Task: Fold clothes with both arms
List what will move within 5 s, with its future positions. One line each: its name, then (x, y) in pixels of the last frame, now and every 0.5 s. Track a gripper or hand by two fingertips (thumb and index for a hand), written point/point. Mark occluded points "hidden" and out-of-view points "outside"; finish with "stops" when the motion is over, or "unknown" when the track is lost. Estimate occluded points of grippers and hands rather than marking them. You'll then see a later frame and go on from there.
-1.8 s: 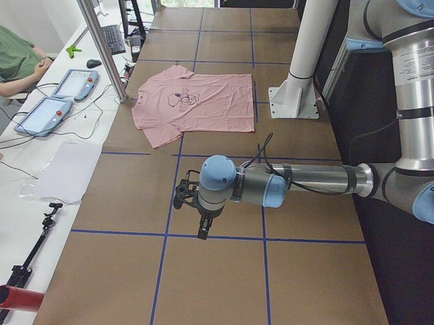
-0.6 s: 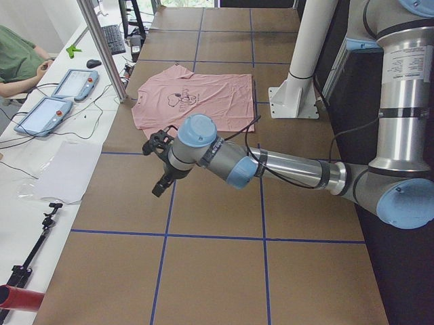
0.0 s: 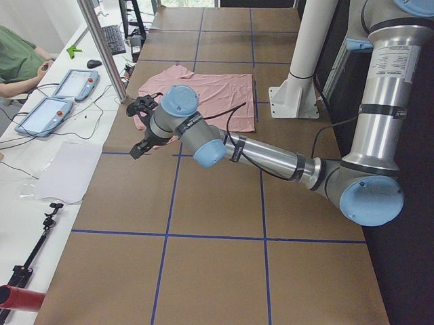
hand on the left: (47, 64)/(53, 62) (46, 65)/(51, 64) (45, 66)/(49, 65) (36, 62)/(39, 61) (19, 51)/(22, 53) (8, 44)/(11, 47) (8, 44)/(12, 46) (9, 45)/(13, 45) (7, 44)/(11, 46) (9, 43)/(13, 46) (12, 43)/(15, 46)
hand on the right: (49, 59)/(53, 62) (47, 59)/(51, 63) (44, 59)/(50, 64) (36, 56)/(40, 60) (23, 49)/(22, 50) (14, 45)/(10, 43) stops
robot's left gripper: (137, 156)/(156, 142) (155, 149)/(170, 135) (162, 144)/(171, 133) (164, 141)/(172, 129) (164, 140)/(173, 128) stops
robot's right gripper: (194, 1)/outside (182, 21)/(184, 17) (176, 46)/(178, 42) (174, 58)/(176, 55) (176, 65)/(178, 61) (176, 66)/(177, 63) (176, 67)/(177, 64) (176, 66)/(176, 66) (172, 66)/(172, 66) (172, 77)/(172, 77) (171, 80)/(173, 76)

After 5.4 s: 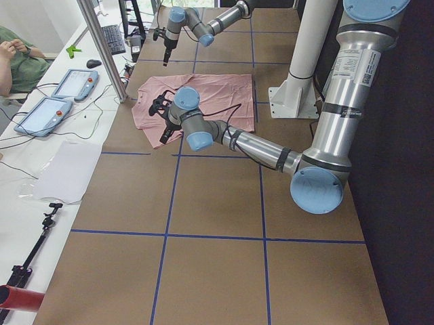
robot's left gripper: (164, 141)/(175, 126) (161, 138)/(166, 126) (156, 142)/(159, 134) (153, 148)/(156, 141) (154, 149)/(156, 143) (156, 149)/(157, 145) (157, 140)/(157, 140) (158, 119)/(158, 119) (164, 111)/(164, 110) (168, 109)/(172, 98) (190, 108)/(195, 96)
robot's right gripper: (166, 68)/(169, 60) (168, 38)/(168, 31) (172, 30)/(171, 25) (173, 30)/(172, 24) (173, 30)/(172, 24) (173, 30)/(172, 24) (173, 30)/(172, 24) (174, 30)/(173, 24) (174, 30)/(173, 24) (176, 33)/(176, 27) (200, 45)/(201, 40)

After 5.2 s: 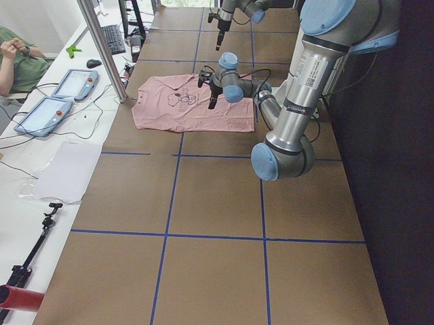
robot's left gripper: (211, 109)/(214, 95) (239, 121)/(240, 107) (251, 131)/(250, 122) (253, 133)/(252, 126) (252, 130)/(252, 129) (252, 129)/(252, 129) (250, 127)/(250, 127) (248, 126)/(248, 126) (247, 126)/(247, 126) stops
robot's right gripper: (219, 52)/(220, 47) (239, 62)/(241, 57) (241, 63)/(243, 58) (241, 63)/(243, 58) (241, 63)/(243, 58) (241, 64)/(243, 59) (243, 68)/(246, 64) (244, 75)/(248, 72) (248, 78)/(252, 74) (250, 77)/(251, 77) (250, 72)/(250, 72)

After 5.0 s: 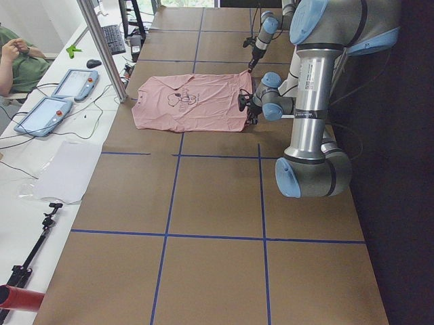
pink t-shirt: (193, 103) (202, 100) (210, 98) (204, 100) (198, 103) stops
robot's left gripper: (247, 123)/(247, 123) (258, 101)/(258, 100) (256, 83)/(256, 83) (215, 92)/(215, 91) (188, 100)/(188, 100) (176, 112)/(176, 112) (174, 123)/(174, 123) (175, 127)/(178, 121) (188, 130)/(193, 117) (213, 131)/(214, 124) (219, 132)/(220, 126)
robot's right gripper: (250, 73)/(250, 73) (256, 51)/(256, 51) (256, 37)/(256, 37) (231, 38)/(231, 38) (204, 52)/(204, 52) (187, 64)/(187, 64) (183, 70)/(183, 70) (182, 71)/(184, 67) (182, 68)/(185, 60) stops

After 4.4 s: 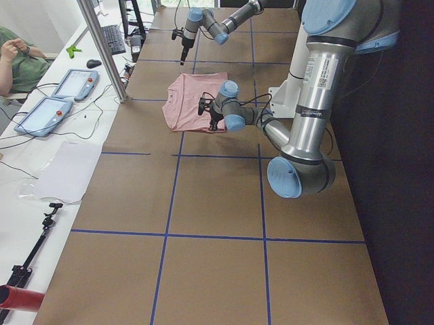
pink t-shirt: (197, 102) (197, 102) (197, 102) (196, 103) (194, 105) (192, 107) (187, 111) (179, 115) (172, 119) stops
robot's left gripper: (210, 132)/(212, 122) (219, 132)/(219, 126) (221, 132)/(222, 126) (224, 132)/(224, 127) (225, 130)/(225, 129) (216, 132)/(216, 132) (179, 143)/(179, 143) (143, 143)/(143, 143) (135, 148)/(135, 148) (133, 147)/(139, 140) (133, 147)/(143, 137)
robot's right gripper: (182, 66)/(185, 59) (182, 66)/(185, 59) (182, 65)/(185, 58) (182, 65)/(185, 58) (182, 65)/(185, 58) (182, 65)/(185, 58) (182, 65)/(185, 58) (182, 65)/(185, 58) (180, 69)/(184, 62) (175, 81)/(180, 76) (179, 92)/(182, 88)

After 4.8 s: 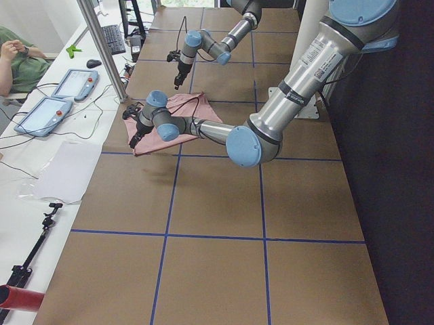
pink t-shirt: (171, 122) (171, 122) (171, 122) (172, 121) (174, 119) (183, 114) (191, 108) (197, 105) stops
robot's left gripper: (133, 147)/(143, 137) (133, 147)/(143, 136) (134, 147)/(143, 136) (134, 147)/(143, 136) (135, 145)/(144, 134) (136, 143)/(146, 132) (138, 141)/(148, 130) (142, 138)/(151, 128) stops
robot's right gripper: (177, 90)/(181, 86) (181, 96)/(185, 90) (184, 98)/(187, 93) (186, 97)/(187, 96) (188, 93)/(188, 93) (205, 87)/(205, 87) (219, 86)/(219, 85) (224, 88)/(225, 81) (231, 92)/(230, 85) (231, 91)/(231, 88) (230, 88)/(230, 87)

